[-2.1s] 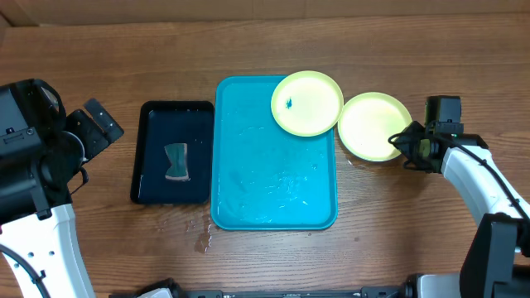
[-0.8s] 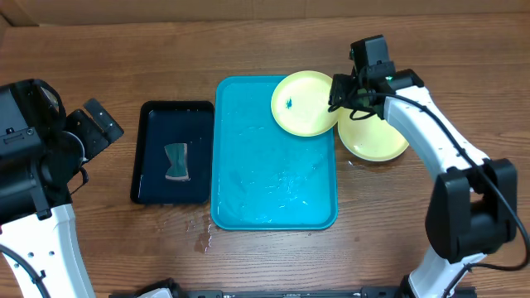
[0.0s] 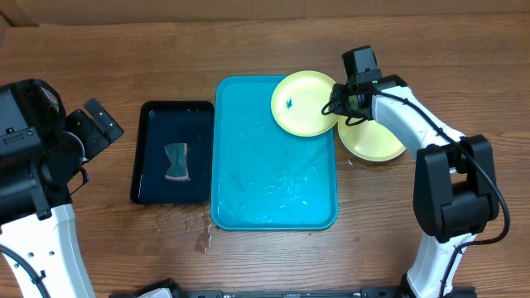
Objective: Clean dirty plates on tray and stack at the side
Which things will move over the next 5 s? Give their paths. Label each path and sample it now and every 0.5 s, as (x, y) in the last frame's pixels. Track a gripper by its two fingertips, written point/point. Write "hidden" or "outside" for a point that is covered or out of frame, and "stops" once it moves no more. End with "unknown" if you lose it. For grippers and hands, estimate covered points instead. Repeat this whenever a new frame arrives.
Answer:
yellow plate with blue stain: (307, 103) (303, 105) (290, 121) (274, 145) stops
robot's left gripper: (65, 153)/(107, 118) (65, 153)/(107, 118) (65, 153)/(107, 118) (65, 153)/(107, 118) (65, 153)/(107, 118) (65, 153)/(107, 118) (52, 147)/(96, 113) (80, 124)/(105, 102) (156, 149)/(176, 141) (168, 161)/(180, 157) (170, 161)/(179, 158)
robot's right gripper: (339, 105)/(345, 106) (340, 107)/(341, 107) (323, 128)/(323, 128) (303, 151)/(317, 152) (302, 150)/(316, 152) (307, 153)/(311, 153) (304, 153)/(315, 155) stops

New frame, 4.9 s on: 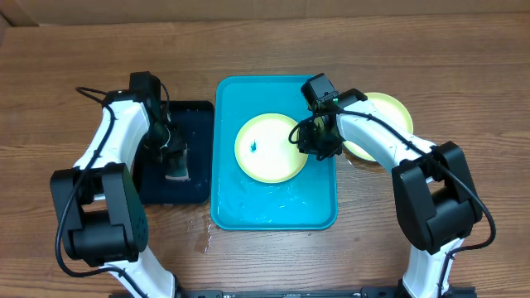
yellow plate with blue stain: (272, 148) (272, 148) (272, 148) (266, 148) (263, 152) stops
dark green sponge: (176, 161) (177, 162) (178, 162) (174, 155) (171, 146) (176, 152) (179, 161) stops
robot's left gripper: (168, 159)/(178, 156) (176, 163)/(184, 161) (177, 164)/(182, 163) (177, 162)/(178, 162) (164, 139)/(164, 139) (173, 149)/(174, 149) (173, 164)/(184, 163) (174, 159)/(181, 158) (174, 160)/(181, 160) (173, 162)/(177, 161) (175, 165)/(177, 165)
robot's right gripper: (302, 151)/(314, 152) (301, 150)/(315, 152) (302, 151)/(314, 152) (298, 155)/(305, 156) (300, 159)/(300, 159) (300, 156)/(309, 156) stops

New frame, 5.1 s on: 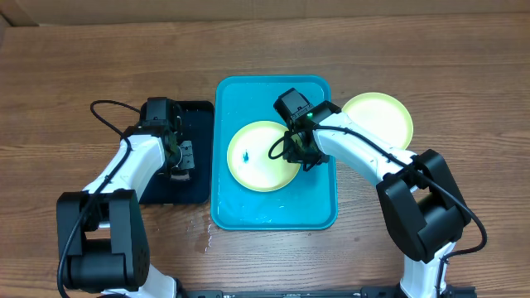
yellow plate with blue stain: (263, 156) (262, 156) (260, 156) (257, 156) (255, 156) stops
dark green sponge: (181, 165) (177, 137) (208, 130) (242, 137) (241, 136) (237, 143) (234, 147) (232, 149) (231, 149) (232, 155) (233, 158)
robot's left gripper: (177, 165)/(177, 165) (168, 136)/(168, 136) (213, 130)/(214, 130) (237, 138)/(237, 138) (236, 137)/(236, 137) (233, 145)/(233, 145) (233, 147)/(233, 147) (228, 146)/(228, 146) (227, 144)/(227, 144) (229, 153)/(229, 153) (246, 161)/(246, 161)
robot's right gripper: (297, 157)/(308, 158) (298, 161)/(300, 161) (292, 161)/(297, 162) (288, 160)/(297, 162) (290, 159)/(292, 159) (285, 158)/(296, 160) (283, 159)/(293, 160) (283, 158)/(291, 159) (288, 158)/(288, 158) stops

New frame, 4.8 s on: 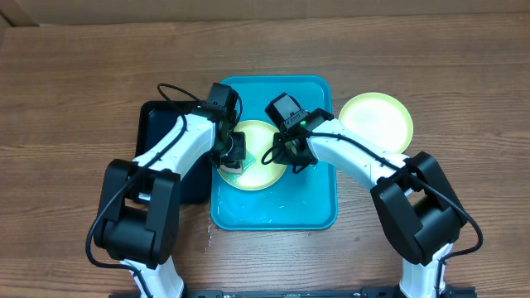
dark green sponge: (233, 158) (233, 157) (234, 155) (252, 155) (250, 147) (234, 154) (243, 156) (253, 137) (254, 147) (255, 158) (226, 164)
robot's left gripper: (233, 159)/(233, 159) (257, 143)/(257, 143) (237, 147)/(237, 147) (253, 160)/(254, 160) (254, 137)/(254, 137) (233, 153)/(233, 153) (246, 156)/(246, 156) (249, 137)/(249, 137) (233, 157)/(233, 157) (256, 159)/(256, 159) (227, 131)/(227, 131)

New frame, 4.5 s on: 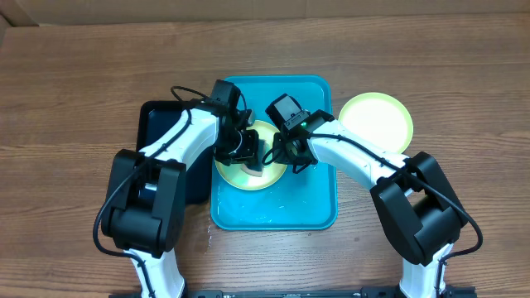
yellow plate with blue stain: (251, 155) (251, 155) (251, 155) (251, 155) (251, 155) (253, 152) (253, 134) (238, 123) (209, 121) (194, 119) (176, 111)
dark green sponge: (255, 158) (226, 164) (197, 171) (180, 174) stops
robot's left gripper: (256, 159)/(256, 159) (227, 131)/(227, 131) (179, 154)/(179, 154) (166, 173)/(189, 169) (159, 131)/(186, 123) (118, 146)/(169, 129) (124, 143)/(173, 127) (133, 141)/(180, 126) (143, 142)/(188, 129) (142, 134)/(188, 128) (131, 109)/(180, 102)
robot's right gripper: (288, 157)/(289, 157) (288, 157)/(289, 157) (288, 157)/(289, 157) (287, 158)/(292, 159) (285, 156)/(290, 157) (287, 155)/(287, 155) (293, 133)/(293, 133) (277, 117)/(277, 117) (241, 119)/(241, 119) (235, 115)/(235, 115) (216, 104)/(216, 103)

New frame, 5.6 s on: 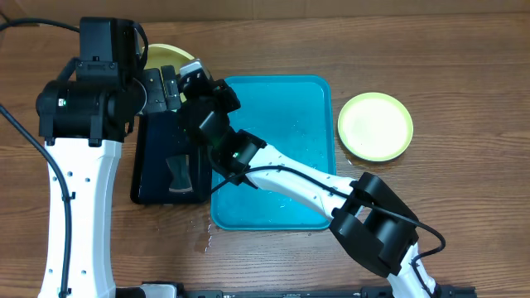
yellow plate with blue stain: (170, 79) (182, 61) (186, 66) (179, 77) (175, 83) (174, 102) (221, 100) (295, 101) (373, 115) (376, 126) (375, 126)
robot's left gripper: (116, 96)/(169, 88) (105, 100)/(158, 90) (98, 104)/(153, 94) (88, 109)/(145, 100) (89, 109)/(145, 100) (105, 110)/(159, 104) (122, 103)/(174, 97) stops
robot's right gripper: (209, 73)/(209, 73) (213, 58)/(213, 58) (214, 61)/(214, 61) (206, 79)/(206, 79) (204, 80)/(204, 80) (209, 97)/(210, 97) (234, 107)/(234, 107) (353, 103)/(353, 103) (421, 123)/(421, 123) (399, 125)/(427, 138) (377, 126)/(413, 136)

